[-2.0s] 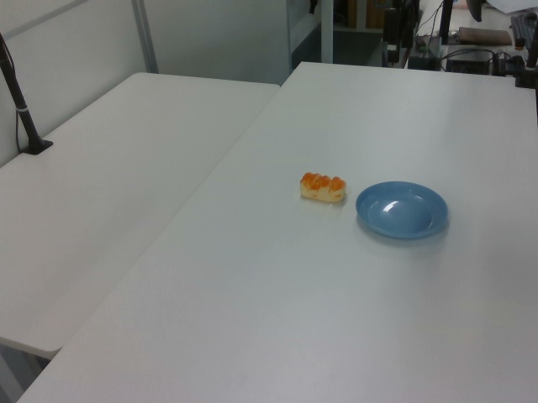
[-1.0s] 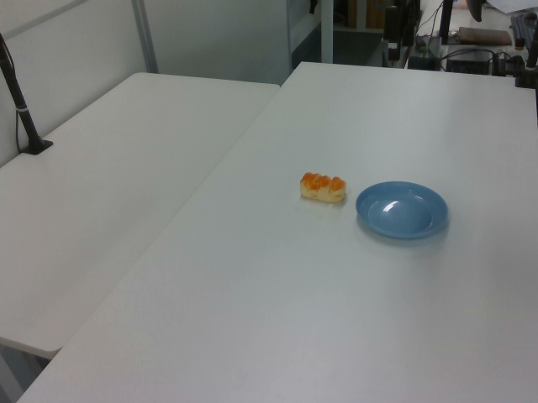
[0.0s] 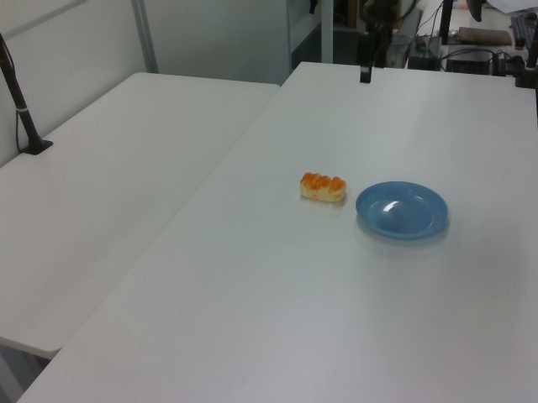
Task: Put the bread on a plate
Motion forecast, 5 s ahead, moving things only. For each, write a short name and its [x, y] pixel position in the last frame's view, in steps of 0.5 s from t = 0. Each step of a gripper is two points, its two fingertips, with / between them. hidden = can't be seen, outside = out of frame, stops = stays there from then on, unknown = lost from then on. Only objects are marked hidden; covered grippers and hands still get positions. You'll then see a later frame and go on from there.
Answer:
bread roll with orange top: [323, 187] [323, 187] [323, 187] [320, 185] [335, 169] [389, 177] [405, 200] [400, 205] stops
gripper: [380, 68]/[367, 82] [338, 128]/[325, 144] [328, 165]/[318, 184] [318, 185]/[311, 199] [329, 166]/[321, 175] [384, 177]/[378, 187] [397, 199]/[392, 209] [393, 201]/[385, 215] [388, 165]/[375, 186] [392, 88]/[379, 107] [410, 45]/[399, 61]

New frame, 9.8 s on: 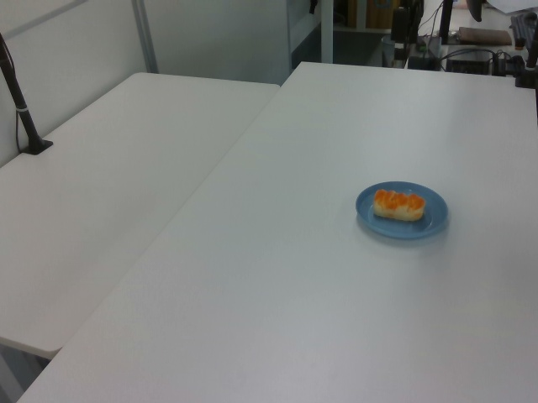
gripper: [411, 43]/[400, 59] [411, 43]/[400, 59] [411, 43]/[400, 59] [411, 44]/[400, 60] [410, 44]/[399, 60] [411, 44]/[399, 60] [414, 47]/[403, 63] [414, 57]/[403, 74] stops

